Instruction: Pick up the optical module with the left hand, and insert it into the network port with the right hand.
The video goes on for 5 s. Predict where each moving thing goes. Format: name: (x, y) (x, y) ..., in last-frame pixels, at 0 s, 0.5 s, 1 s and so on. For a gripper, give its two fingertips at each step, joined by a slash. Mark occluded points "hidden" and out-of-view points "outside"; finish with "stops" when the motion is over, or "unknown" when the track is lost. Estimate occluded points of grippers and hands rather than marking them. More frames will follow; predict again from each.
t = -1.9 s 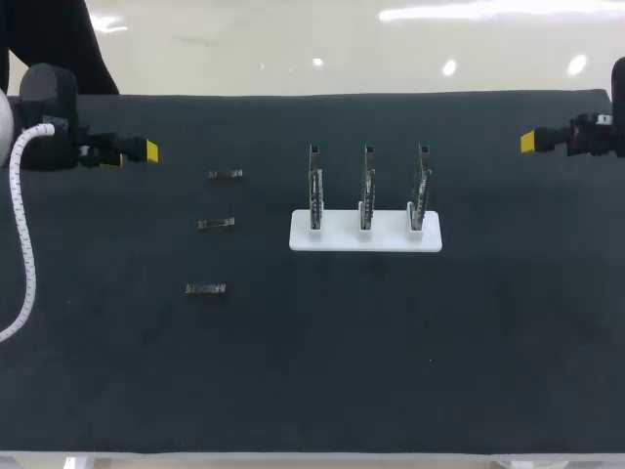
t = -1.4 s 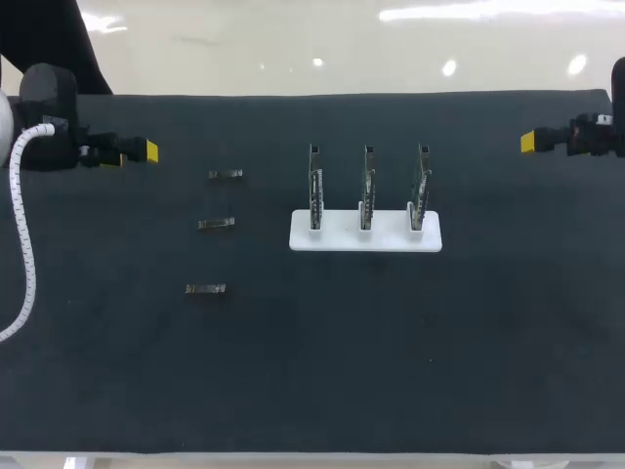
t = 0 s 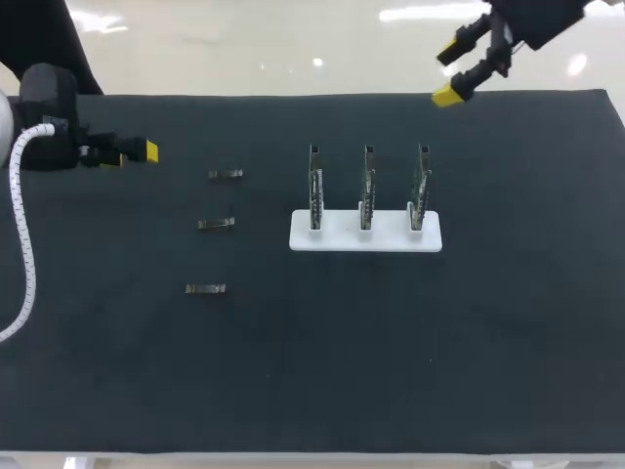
robot's left gripper: (114, 161)/(159, 156) (114, 161)/(159, 156) (121, 174)/(166, 178) (108, 216)/(138, 249) (135, 203)/(154, 256) (146, 196)/(155, 253) (156, 217)/(155, 274) (183, 231)/(176, 281) (186, 231)/(180, 280) (183, 244)/(180, 291) (183, 264)/(180, 312)
robot's right gripper: (440, 100)/(444, 63) (427, 104)/(434, 78) stops

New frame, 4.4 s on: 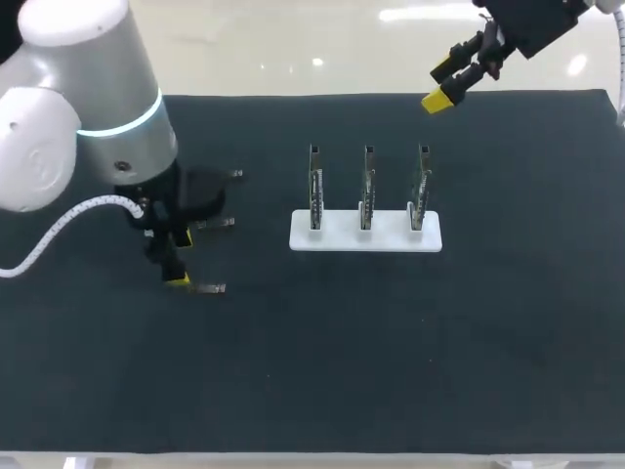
small metal optical module: (205, 289) (205, 289) (205, 289) (205, 289) (209, 272) (214, 232) (213, 195) (208, 177) (205, 162) (228, 135) (266, 117)
robot's left gripper: (185, 240)/(182, 287) (183, 262)/(179, 311) (191, 266)/(187, 313) (192, 276)/(189, 309) (196, 277)/(194, 297) (196, 230)/(194, 250) (207, 194)/(202, 213) (204, 176)/(198, 195) (203, 175)/(197, 194) (235, 137)/(231, 157) (272, 120)/(269, 139)

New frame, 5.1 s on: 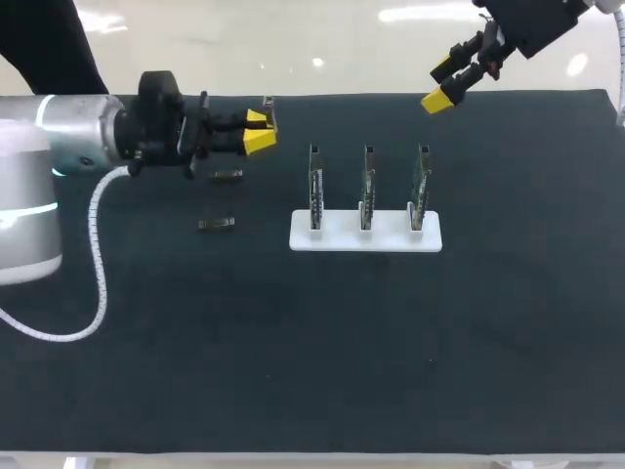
small metal optical module: (270, 115) (299, 118) stops
robot's left gripper: (276, 120)/(273, 140) (302, 124)/(301, 144) stops
robot's right gripper: (428, 108)/(436, 80) (428, 108)/(436, 80) (428, 108)/(436, 80) (426, 105)/(433, 76) (372, 92)/(381, 59) (315, 106)/(330, 71) (315, 108)/(331, 74) (307, 108)/(323, 71) (295, 128)/(307, 83) (295, 133)/(302, 87) (297, 117)/(299, 100)

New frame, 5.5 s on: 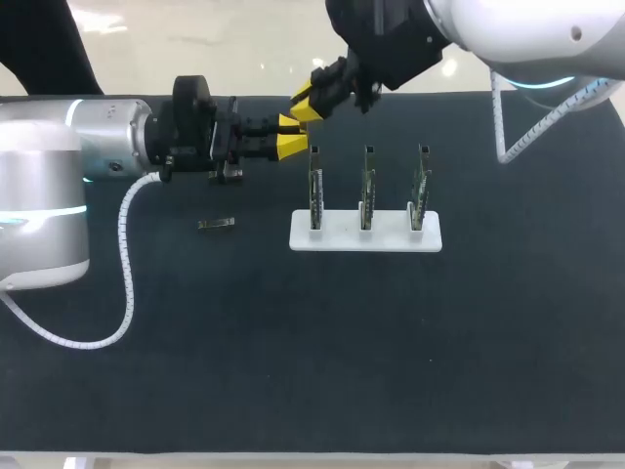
small metal optical module: (303, 120) (303, 121) (301, 120) (300, 119) (299, 117) (299, 117) (308, 118) (318, 120) (313, 125) (313, 130) (313, 132)
robot's left gripper: (307, 125)/(306, 145) (307, 117)/(305, 153) (294, 117)/(292, 165) (239, 111)/(231, 158) (220, 109)/(206, 154) stops
robot's right gripper: (297, 114)/(298, 106) (297, 114)/(298, 107) (296, 113)/(297, 106) (294, 112)/(295, 105) (294, 110)/(294, 103) (293, 109)/(294, 102) (306, 113)/(306, 106) (314, 113)/(313, 106) (306, 118)/(306, 111) (308, 123)/(308, 116) (310, 125)/(310, 118)

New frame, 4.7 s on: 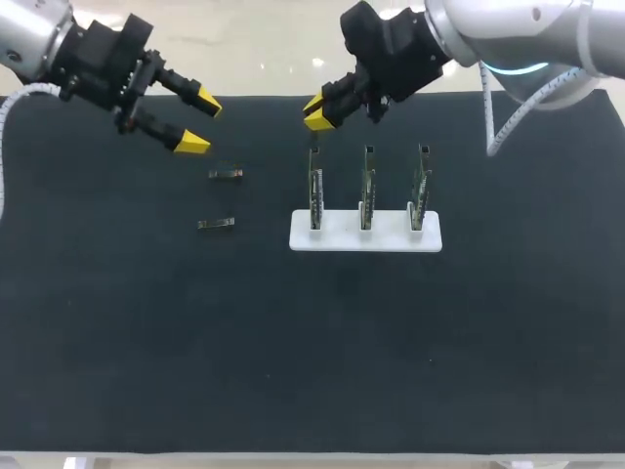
small metal optical module: (313, 131) (313, 132) (315, 133) (315, 134) (315, 135) (314, 137) (314, 139) (314, 140) (314, 140) (313, 145) (313, 151)
robot's right gripper: (309, 124)/(309, 117) (309, 125)/(309, 118) (312, 126)/(312, 119) (312, 126)/(312, 119) (312, 127)/(312, 120) (310, 128)/(310, 119) (308, 140)/(310, 105) (309, 119)/(310, 111) (309, 117)/(309, 116) (309, 124)/(309, 123) (310, 134)/(310, 134)

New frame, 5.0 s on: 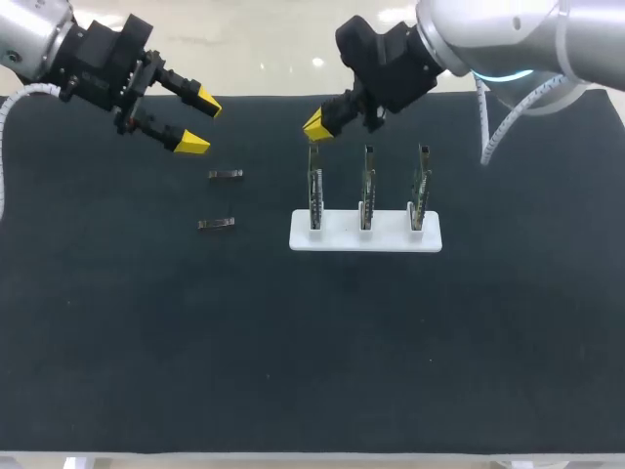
robot's left gripper: (219, 107)/(204, 152) (219, 107)/(204, 152) (219, 107)/(204, 152) (219, 107)/(204, 152) (219, 107)/(204, 152) (219, 107)/(204, 152) (219, 107)/(204, 152) (219, 107)/(204, 152) (219, 107)/(204, 152) (211, 123)/(196, 169) (201, 153)/(192, 197)
robot's right gripper: (310, 134)/(310, 134) (309, 140)/(309, 139) (309, 142)/(309, 141) (311, 132)/(311, 131) (349, 113)/(349, 113) (433, 121)/(433, 121) (495, 112)/(495, 111) (507, 118)/(504, 108) (512, 133)/(499, 94) stops

